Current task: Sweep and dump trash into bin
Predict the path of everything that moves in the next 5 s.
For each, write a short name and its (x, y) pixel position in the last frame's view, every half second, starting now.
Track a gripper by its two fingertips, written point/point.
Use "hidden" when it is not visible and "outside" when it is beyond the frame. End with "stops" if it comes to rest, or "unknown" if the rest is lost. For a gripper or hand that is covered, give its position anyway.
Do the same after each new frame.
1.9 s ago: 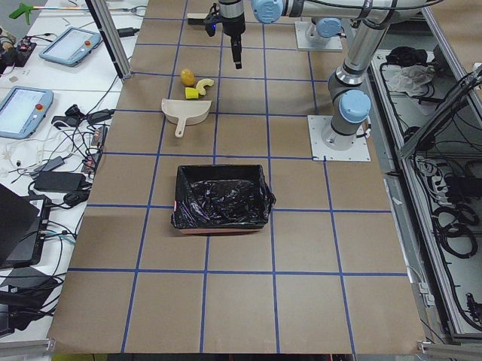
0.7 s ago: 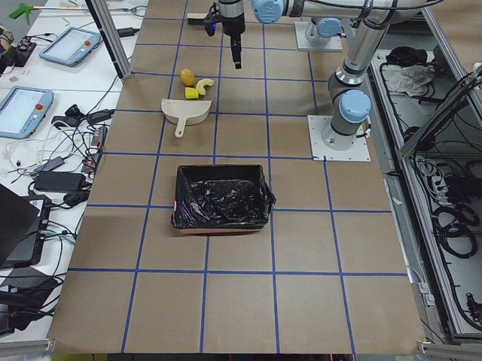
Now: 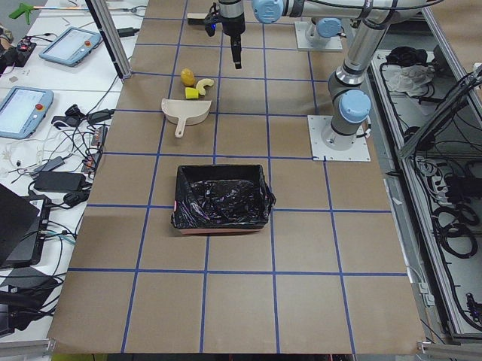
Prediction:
robot's left gripper: (239, 69)/(238, 55) (239, 69)/(238, 55) (239, 69)/(238, 55) (239, 69)/(238, 55) (239, 69)/(238, 55) (238, 69)/(238, 55) (238, 69)/(238, 55) (236, 71)/(237, 57) (218, 84)/(224, 70) (196, 110)/(211, 98) (182, 120)/(202, 114)
robot's right gripper: outside outside outside outside outside (234, 4)/outside (231, 14)/(231, 6) (229, 19)/(229, 11) (229, 21)/(229, 14) (229, 20)/(229, 17) (226, 16)/(226, 14)

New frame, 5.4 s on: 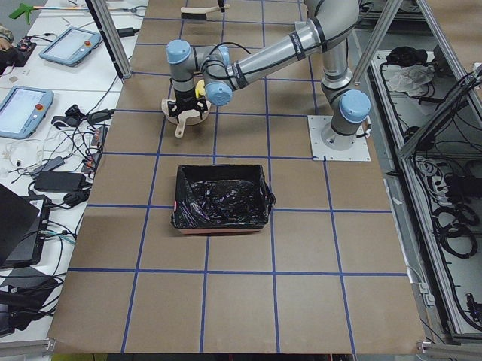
hand brush with black bristles: (201, 12) (198, 19) (196, 27) (195, 35) (194, 43) (195, 52) (196, 61) (197, 68) (197, 74) (197, 80) (197, 85)
robot's left gripper: (180, 122)/(200, 119) (175, 124)/(196, 122) (171, 127)/(192, 127) (174, 129)/(193, 128) (178, 129)/(190, 129) stops
robot's right gripper: (224, 15)/(224, 13) (221, 22)/(221, 20) (220, 30)/(220, 28) (219, 37)/(219, 34) (219, 47)/(220, 44) (220, 59)/(220, 56) (222, 67)/(223, 65) (224, 71)/(225, 68) (224, 76)/(225, 73) (222, 84)/(223, 81) (222, 92)/(224, 90)

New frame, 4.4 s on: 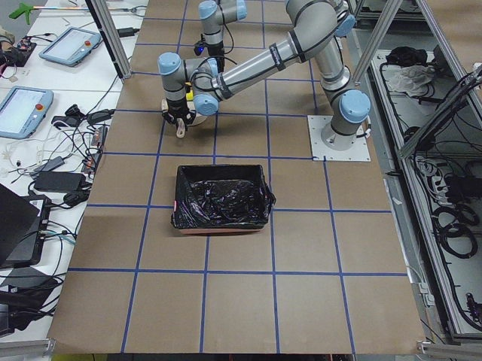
hand brush with black bristles: (197, 79) (197, 84) (197, 90) (199, 94) (201, 97) (203, 97) (203, 92) (203, 87) (204, 80) (206, 73) (206, 70)
orange-brown toy potato: (186, 87) hidden hidden hidden (172, 105) (172, 106) hidden hidden hidden hidden hidden
yellow sponge piece: (191, 96) (191, 99) (191, 103) (190, 106) (190, 108) (189, 109) hidden hidden hidden hidden hidden
robot's right gripper: (222, 83)/(223, 80) (222, 91)/(224, 88) (222, 98)/(223, 95) (222, 103)/(224, 101) (224, 106)/(226, 104) (226, 105)/(228, 103) (228, 102)/(230, 99) (230, 96)/(232, 94) (232, 90)/(234, 88) (233, 85)/(236, 82) (233, 80)/(236, 77)

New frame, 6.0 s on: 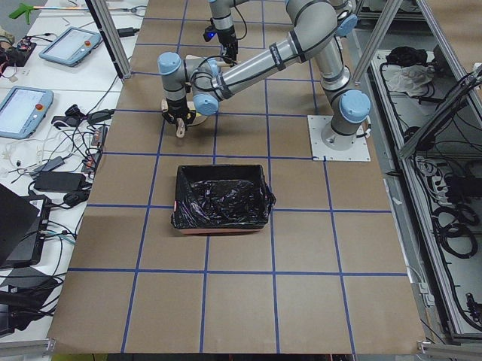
hand brush with black bristles: (208, 64) (212, 65) (215, 66) (218, 68) (223, 72) (229, 80) (235, 89) (239, 92) (240, 93) stops
robot's right gripper: (234, 71)/(236, 68) (237, 72)/(239, 69) (239, 73)/(241, 70) (241, 74)/(243, 71) (243, 76)/(246, 73) (249, 84)/(253, 81) (252, 98)/(256, 95) (251, 102)/(256, 99) (252, 103)/(256, 101) (252, 104)/(256, 102) (250, 108)/(254, 106)

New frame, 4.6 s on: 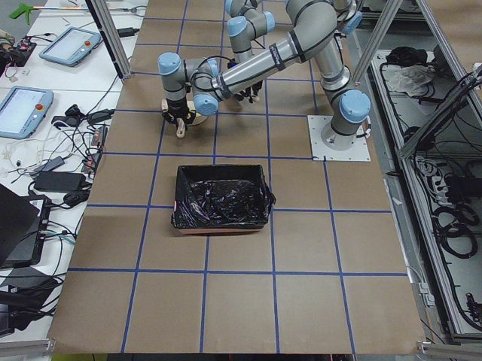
beige dustpan: (186, 114) (186, 114) (186, 114) (186, 114) (186, 114) (186, 114) (186, 114) (186, 114) (187, 114) (188, 114) (194, 123)
hand brush with black bristles: (241, 95) (237, 97) (230, 97) (224, 98) (215, 98) (205, 98) (206, 89) (208, 80) (206, 61) (203, 40) (201, 23)
robot's left gripper: (179, 129)/(187, 129) (179, 129)/(187, 129) (179, 129)/(187, 129) (179, 129)/(186, 129) (179, 129)/(186, 129) (179, 129)/(187, 129) (179, 129)/(186, 129) (179, 129)/(186, 129) (179, 128)/(186, 128) (180, 129)/(188, 129) (194, 141)/(202, 140)
robot's right gripper: (252, 104)/(256, 102) (249, 108)/(254, 106) (245, 108)/(250, 106) (240, 107)/(244, 104) (234, 105)/(238, 103) (227, 106)/(232, 104) (225, 103)/(230, 101) (232, 94)/(237, 92) (238, 78)/(241, 75) (232, 47)/(234, 44) (225, 22)/(226, 19)

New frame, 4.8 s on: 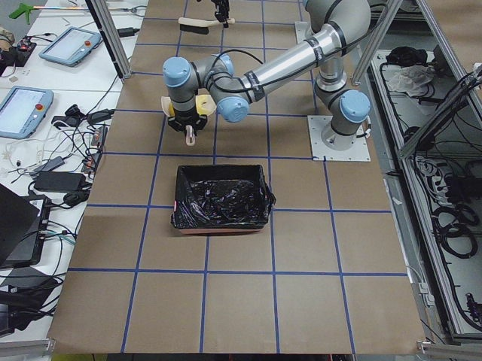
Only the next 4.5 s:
beige dustpan: (189, 114) (204, 143) (219, 171) (234, 199) (237, 194) (234, 182) (217, 157) (201, 118) (192, 96) (188, 94)
hand brush with black bristles: (201, 25) (200, 18) (199, 12) (197, 6) (199, 9) (201, 12) (202, 14) stops
orange-brown toy potato: (175, 107) (188, 135) (201, 163) (214, 191) (212, 189) stops
yellow sponge piece: hidden hidden hidden (232, 202) (222, 207) (214, 211) stops
pale yellow curved food piece: (203, 105) (217, 133) (232, 161) (247, 189) (235, 184) (226, 181) (224, 184) stops
robot's left gripper: (188, 135)/(196, 135) (211, 164)/(220, 163) (226, 206)/(236, 205) (235, 220)/(246, 218) (238, 205)/(248, 202) (237, 197)/(248, 193) (222, 176)/(233, 174) (203, 137)/(212, 135) (193, 103)/(201, 103) (188, 109)/(196, 109)
robot's right gripper: (227, 29)/(228, 26) (222, 9)/(223, 6) (219, 1)/outside (220, 9)/(221, 7) (222, 14)/(222, 12) (223, 15)/(223, 13) stops

